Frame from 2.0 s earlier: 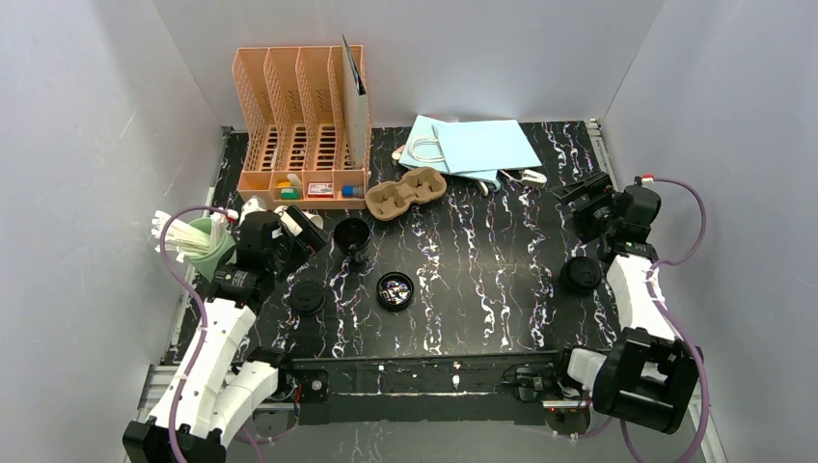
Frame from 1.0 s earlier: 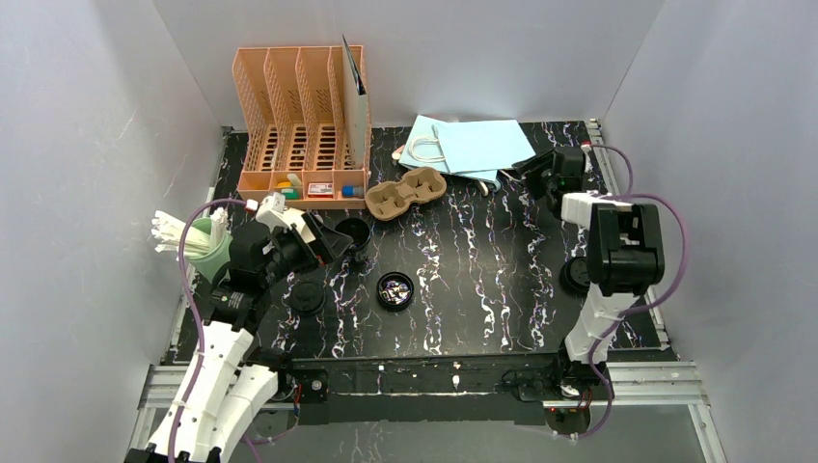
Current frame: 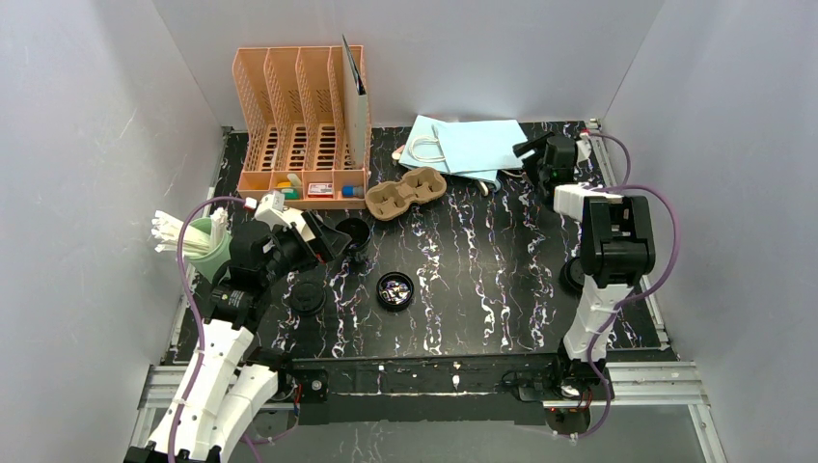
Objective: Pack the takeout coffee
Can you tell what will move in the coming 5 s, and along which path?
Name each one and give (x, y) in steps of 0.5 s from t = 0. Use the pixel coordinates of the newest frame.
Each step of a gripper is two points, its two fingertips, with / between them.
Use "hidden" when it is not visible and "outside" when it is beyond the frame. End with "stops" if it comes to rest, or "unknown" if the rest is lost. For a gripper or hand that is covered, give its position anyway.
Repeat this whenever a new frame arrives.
light blue paper bag: (486, 146) (485, 146) (481, 143) (479, 133) (494, 127) (496, 169) (500, 240) (497, 243) (494, 243) (490, 247) (478, 272)
left gripper: (336, 256)/(351, 238) (335, 256)/(350, 238) (335, 256)/(350, 238) (335, 256)/(351, 238) (339, 258)/(353, 241) (355, 269)/(368, 252) (392, 291)/(401, 274) (417, 289)/(425, 275) (442, 286)/(449, 274) (464, 285)/(470, 276) (453, 262)/(460, 252)
right gripper: (514, 148)/(521, 168) (501, 148)/(510, 166) (499, 154)/(504, 166) (505, 145)/(509, 155) (520, 140)/(525, 149) (524, 174)/(528, 182) (524, 222)/(528, 228) (521, 219)/(526, 228) (517, 213)/(524, 226) (515, 203)/(528, 226) (508, 193)/(527, 216)

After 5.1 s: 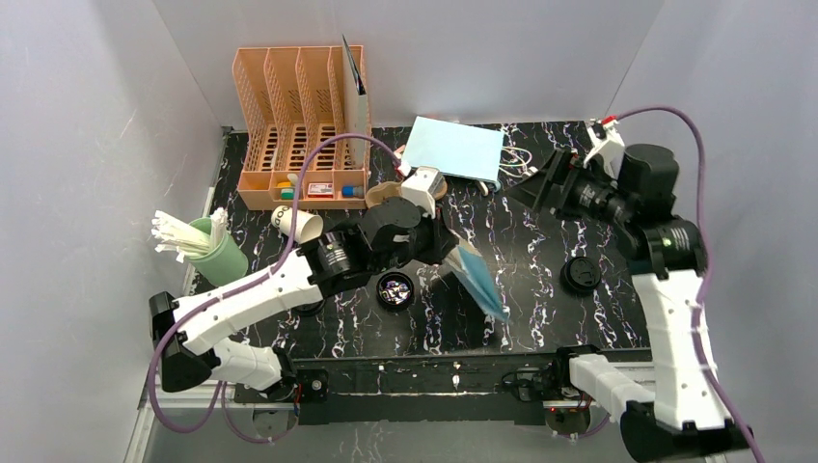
light blue paper bag: (474, 278) (492, 247) (491, 221) (483, 207) (472, 209) (456, 209) (442, 206) (439, 205) (442, 205) (443, 205) (452, 206)
left gripper: (450, 255)/(458, 244) (482, 229)/(489, 218) (482, 211)/(491, 201) (478, 196)/(487, 187) (475, 193)/(482, 184) (464, 188)/(471, 181) (452, 184)/(458, 178) (454, 182)/(461, 176) (460, 182)/(466, 177) (454, 182)/(460, 177) (433, 181)/(439, 175)
right gripper: (505, 192)/(525, 212) (500, 232)/(518, 248) (503, 238)/(522, 256) (505, 237)/(523, 256) (511, 231)/(525, 247) (509, 231)/(522, 247) (496, 231)/(513, 248) (488, 236)/(503, 249) (487, 234)/(499, 246) (490, 237)/(499, 246) (509, 246)/(521, 257)

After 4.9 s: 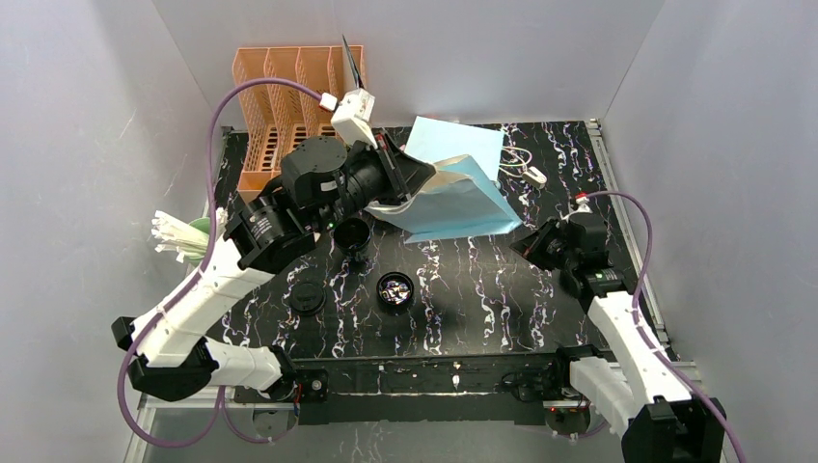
light blue paper bag: (454, 201) (441, 240) (454, 233) (463, 230) (474, 228) (479, 229) (479, 230) (473, 239) (475, 250) (496, 268) (501, 271)
left gripper: (431, 175)/(437, 169) (445, 221)/(451, 215) (462, 222)/(468, 215) (475, 215)/(481, 209) (487, 211)/(493, 205) (481, 206)/(486, 199) (461, 200)/(467, 191) (438, 208)/(444, 199) (430, 246)/(440, 235) (444, 289)/(464, 270) (475, 316)/(495, 290)
right gripper: (510, 246)/(521, 256) (504, 248)/(519, 262) (495, 268)/(511, 285) (490, 261)/(503, 278) (488, 245)/(499, 259) (489, 244)/(498, 255) (492, 252)/(498, 260) (491, 254)/(497, 262) (498, 254)/(504, 262) (520, 245)/(524, 254) (523, 241)/(527, 251)

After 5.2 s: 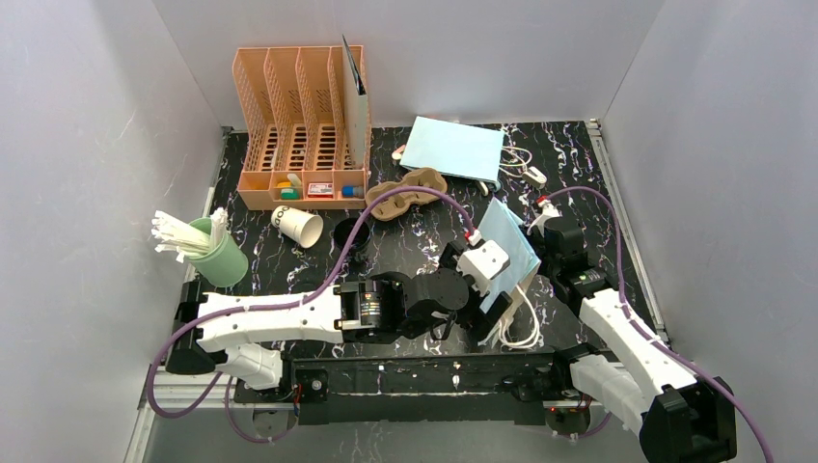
light blue paper bag: (501, 271) (501, 271) (495, 266) (486, 266) (466, 258) (444, 248) (456, 249) (465, 247) (469, 242) (473, 238) (482, 233)
left gripper: (492, 327)/(511, 298) (496, 336)/(523, 301) (490, 319)/(503, 301) (457, 302)/(465, 291) (423, 282)/(431, 272) (431, 270)/(439, 259) (449, 263)/(456, 253) (451, 257)/(459, 247) (449, 254)/(456, 244) (441, 253)/(449, 242) (441, 249)/(449, 239)
right gripper: (523, 240)/(527, 251) (523, 240)/(527, 251) (514, 243)/(516, 257) (511, 236)/(513, 254) (501, 233)/(501, 251) (489, 228)/(506, 243) (478, 225)/(496, 238) (488, 232)/(501, 240) (487, 234)/(497, 241) (497, 235)/(504, 241) (514, 234)/(521, 240)

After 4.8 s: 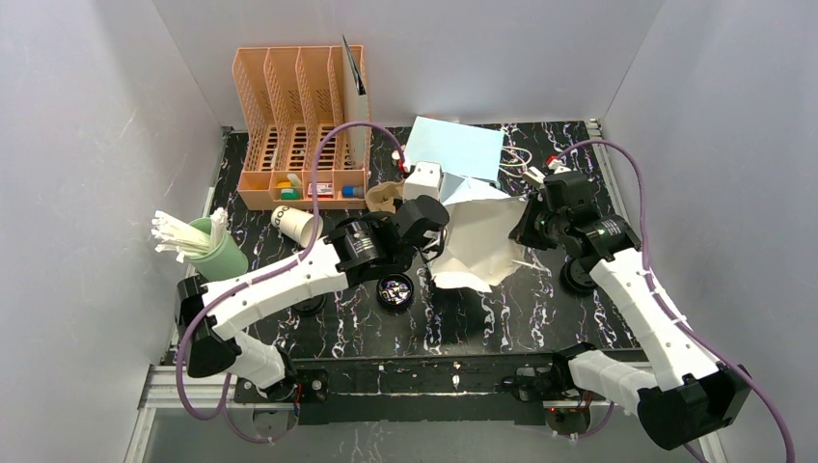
light blue paper bag: (476, 234) (484, 228) (479, 225) (473, 228) (469, 224) (464, 220) (469, 228) (475, 225) (476, 221) (469, 219) (471, 213)
left gripper: (433, 252)/(441, 242) (460, 236)/(468, 227) (476, 226)/(485, 217) (469, 228)/(478, 218) (461, 226)/(469, 217) (455, 227)/(463, 218) (453, 235)/(460, 227) (445, 235)/(453, 226) (446, 230)/(454, 220) (451, 224)/(459, 214) (447, 220)/(456, 210)
right gripper: (509, 234)/(515, 240) (508, 221)/(518, 232) (501, 201)/(513, 213) (499, 202)/(507, 209) (480, 214)/(486, 221) (463, 216)/(469, 224) (462, 218)/(470, 227) (456, 221)/(464, 230) (459, 227)/(468, 238) (464, 235)/(473, 246) (458, 233)/(468, 245)

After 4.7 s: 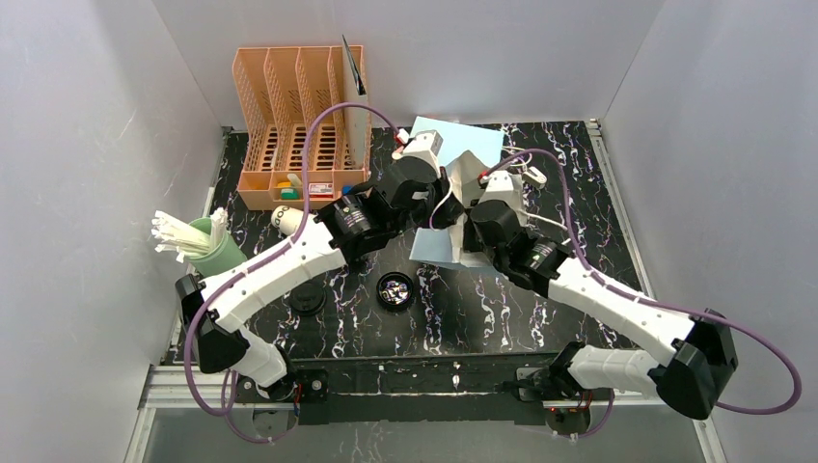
light blue paper bag: (465, 217) (476, 209) (477, 202) (463, 198) (459, 201) (463, 220) (465, 244) (458, 257) (479, 252) (500, 247) (499, 250)
left gripper: (451, 221)/(460, 211) (444, 218)/(452, 209) (431, 217)/(439, 208) (411, 222)/(418, 213) (407, 225)/(415, 215) (413, 222)/(423, 203) (427, 234)/(436, 211) (409, 249)/(424, 230) (392, 252)/(409, 231) (404, 254)/(421, 234) (416, 257)/(429, 237)
right gripper: (463, 237)/(472, 248) (454, 229)/(465, 241) (449, 220)/(461, 234) (427, 216)/(444, 237) (426, 216)/(444, 237) (436, 218)/(454, 240) (451, 219)/(469, 242) (453, 213)/(466, 231) (453, 196)/(464, 207) (461, 197)/(472, 205) (470, 208)/(483, 216)

